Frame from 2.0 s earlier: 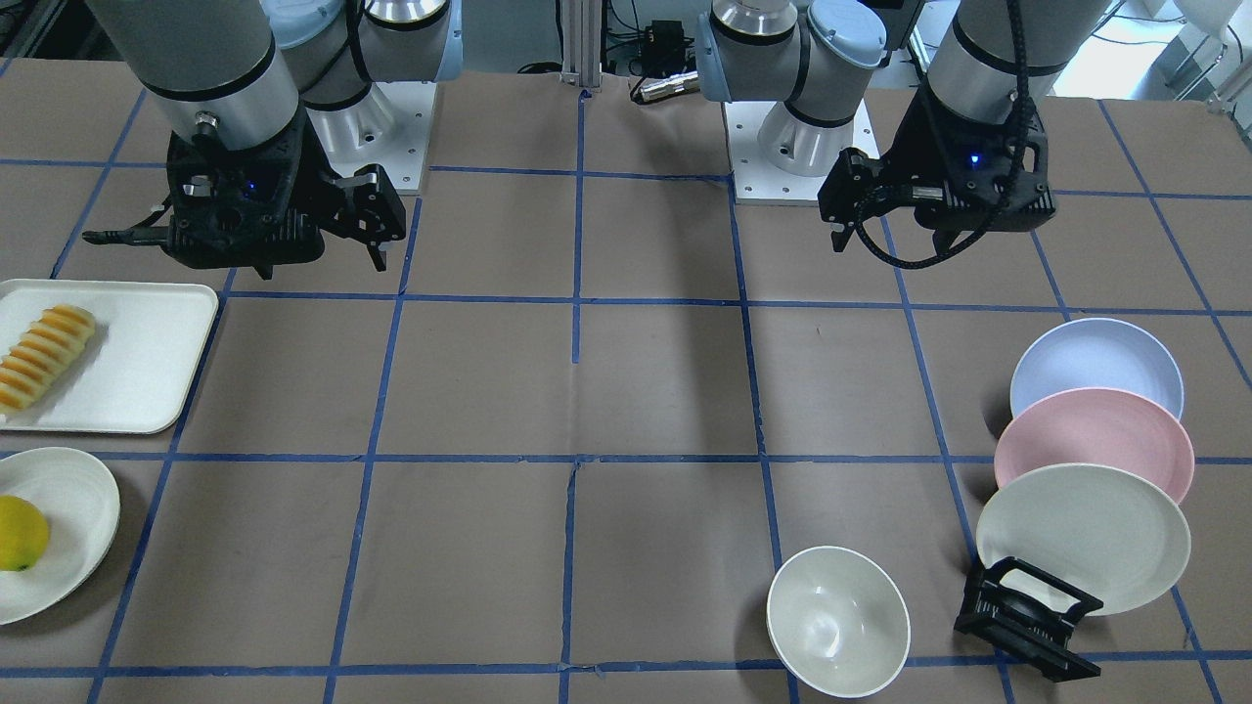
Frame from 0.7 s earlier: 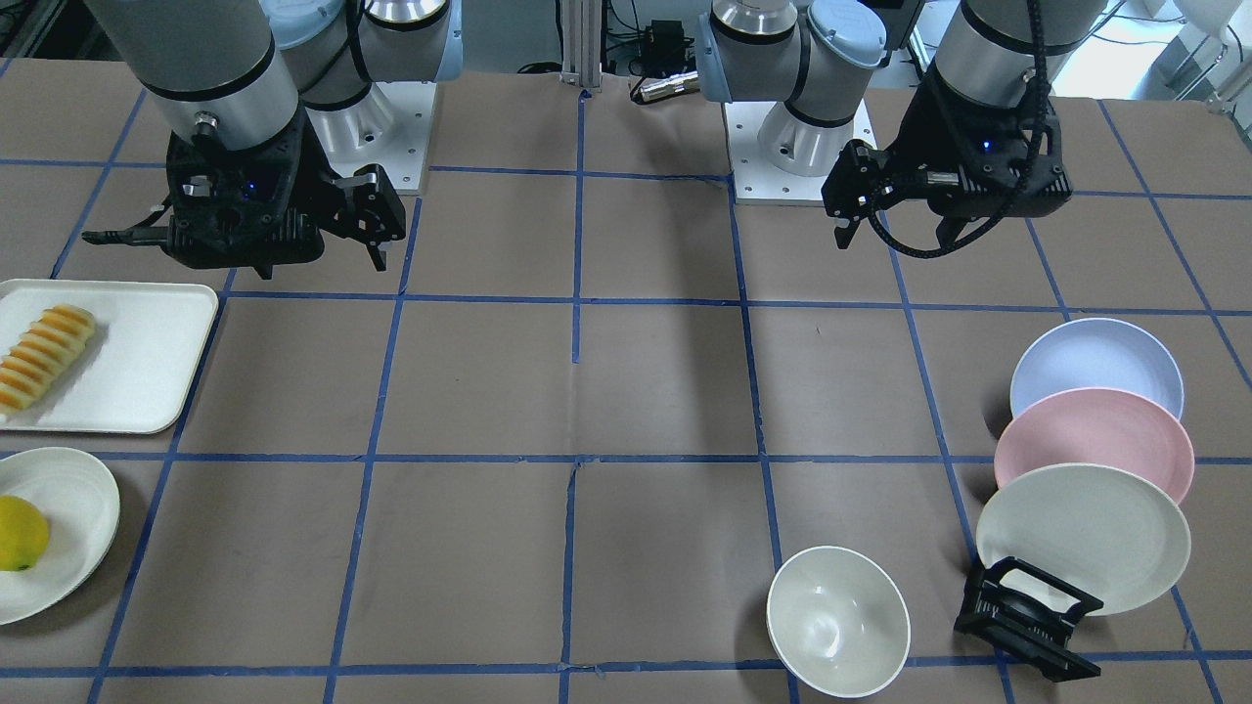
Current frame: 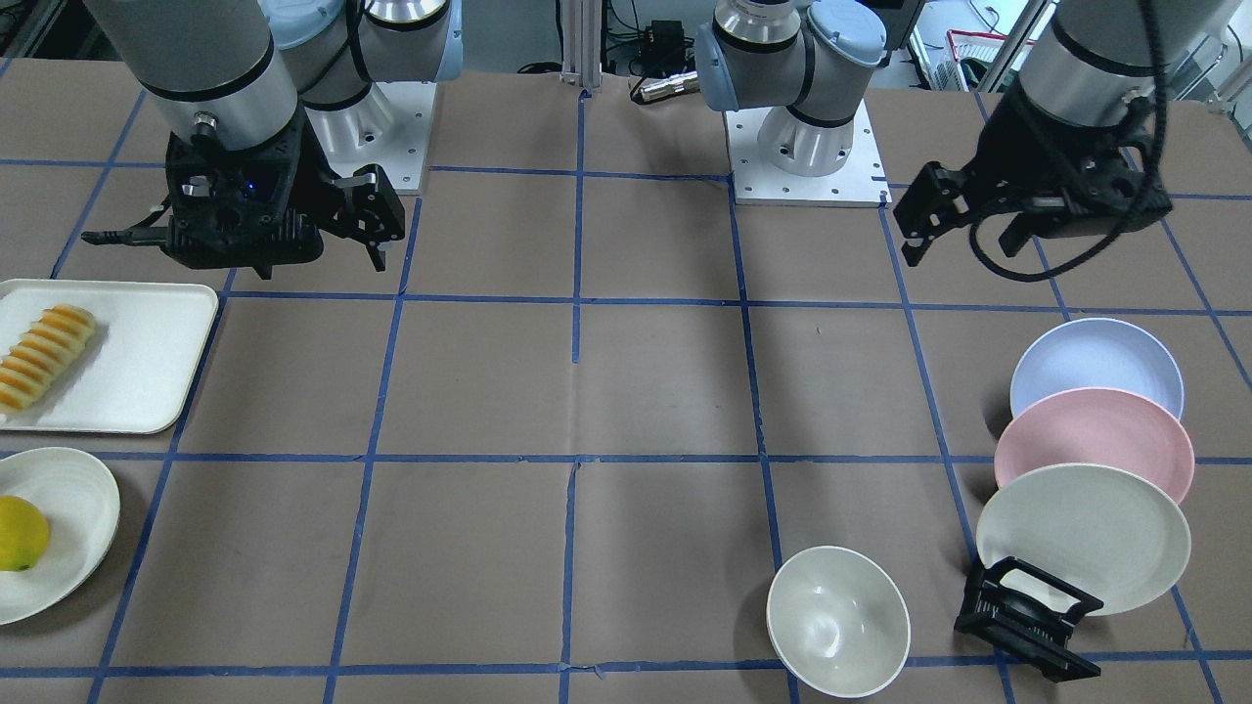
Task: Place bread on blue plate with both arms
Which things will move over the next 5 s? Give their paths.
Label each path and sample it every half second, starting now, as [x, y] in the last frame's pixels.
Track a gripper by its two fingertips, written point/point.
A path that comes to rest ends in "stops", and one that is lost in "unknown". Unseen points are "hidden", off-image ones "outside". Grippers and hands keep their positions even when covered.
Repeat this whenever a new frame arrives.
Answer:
blue plate: [1098, 385] [1098, 385] [1098, 385] [1098, 385] [1098, 385] [1098, 385] [1098, 385] [1101, 374] [1108, 350] [1115, 327] [1108, 269]
robot's left gripper: [994, 249]/[905, 257] [1141, 258]/[1063, 277] [1243, 264]/[1177, 283] outside/[1206, 311] [1224, 332]/[1177, 345] [1196, 350]/[1156, 362] [1179, 358]/[1143, 369] [1162, 365]/[1152, 368] [1162, 356]/[1162, 356] [1183, 334]/[1183, 334] [1186, 264]/[1186, 264]
robot's right gripper: [375, 260]/[272, 267] [375, 260]/[272, 267] [375, 260]/[272, 267] [375, 260]/[272, 267] [376, 260]/[272, 267] [375, 260]/[272, 267] [376, 260]/[272, 267] [373, 260]/[270, 267] [350, 265]/[247, 274] [295, 273]/[192, 284] [172, 298]/[78, 311]

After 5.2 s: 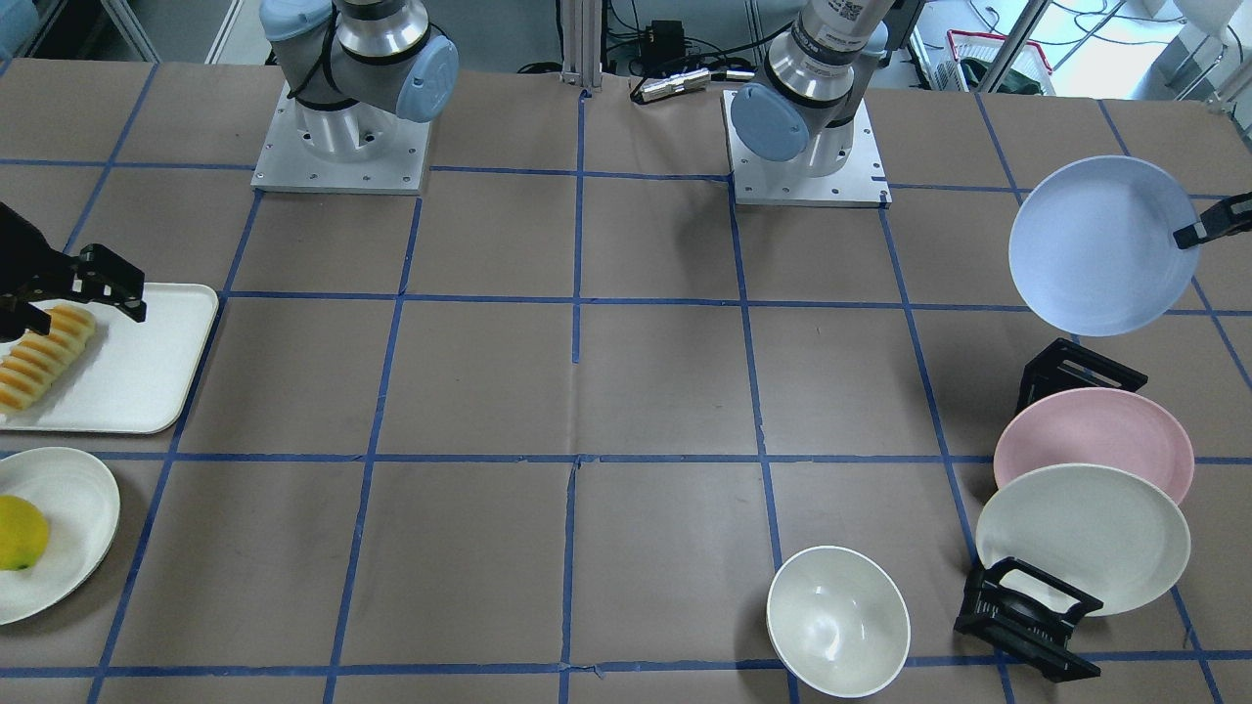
blue plate: [1103, 246] [969, 302] [836, 359] [718, 406] [641, 432] [589, 450] [578, 456] [567, 461] stops
striped bread loaf: [41, 356] [41, 356] [41, 356] [41, 356] [41, 356] [38, 355] [29, 353] [21, 351] [105, 365] [239, 387] [331, 401]
robot's left gripper: [1179, 243]/[1179, 243] [1112, 252]/[1112, 252] [957, 320]/[957, 320] [787, 394]/[787, 394] [690, 426]/[690, 426] [659, 447]/[659, 447] [642, 459]/[642, 459] [648, 459]/[634, 461] [688, 460]/[625, 467] [823, 432]/[741, 439] [967, 313]/[876, 322]
robot's right gripper: [138, 311]/[48, 323] [71, 340]/outside [48, 350]/outside [57, 349]/outside [59, 348]/outside [60, 353]/[7, 351] [29, 352]/[17, 352] [10, 350]/outside [66, 355]/[57, 356] [239, 376]/[230, 378] [366, 376]/[358, 377]

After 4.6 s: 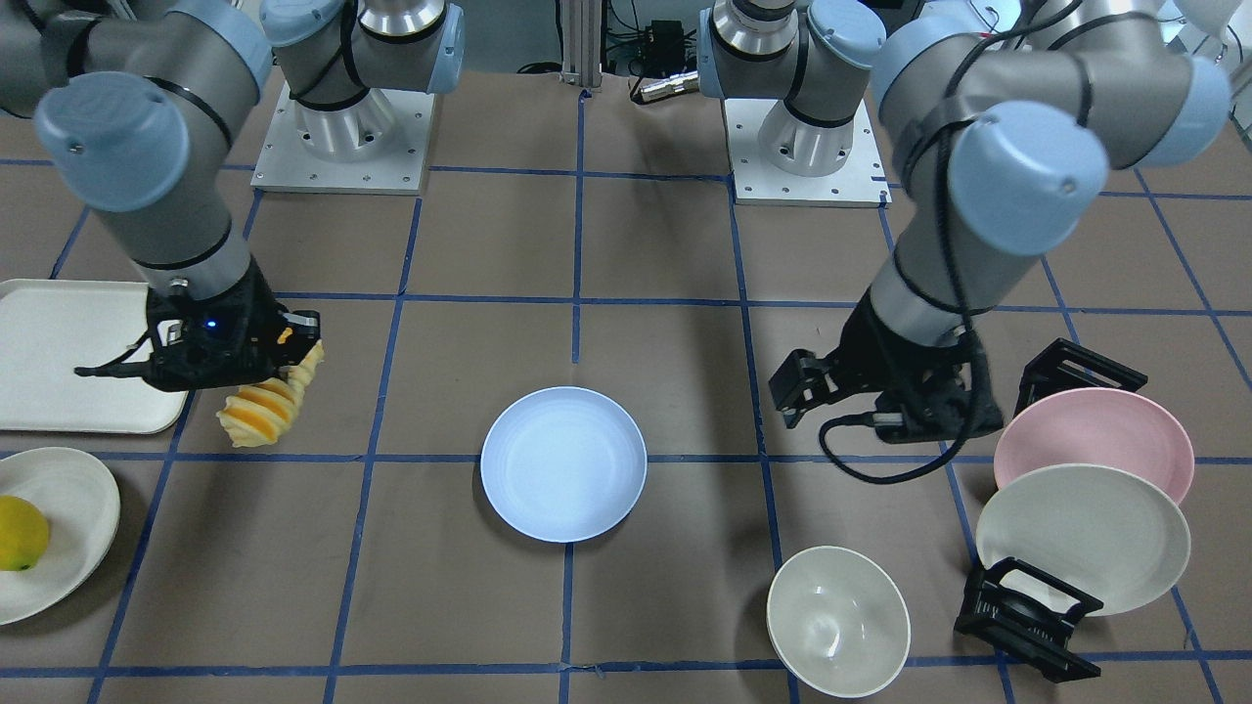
striped bread loaf: [272, 393] [351, 403] [430, 414] [487, 437] [525, 471] [537, 476] [537, 466] stops
robot's left gripper: [871, 413]/[787, 420] [975, 281]/[883, 290] [968, 231]/[876, 239] [937, 219]/[848, 224] stops
robot's right gripper: [280, 376]/[270, 377] [386, 380]/[378, 381] [443, 394]/[435, 396] [511, 421]/[503, 423] [546, 472]/[539, 474] [548, 444]/[540, 445] [557, 434]/[527, 438] [530, 448]/[450, 458] [426, 381]/[331, 387] [402, 309]/[303, 312] [385, 308]/[283, 308]

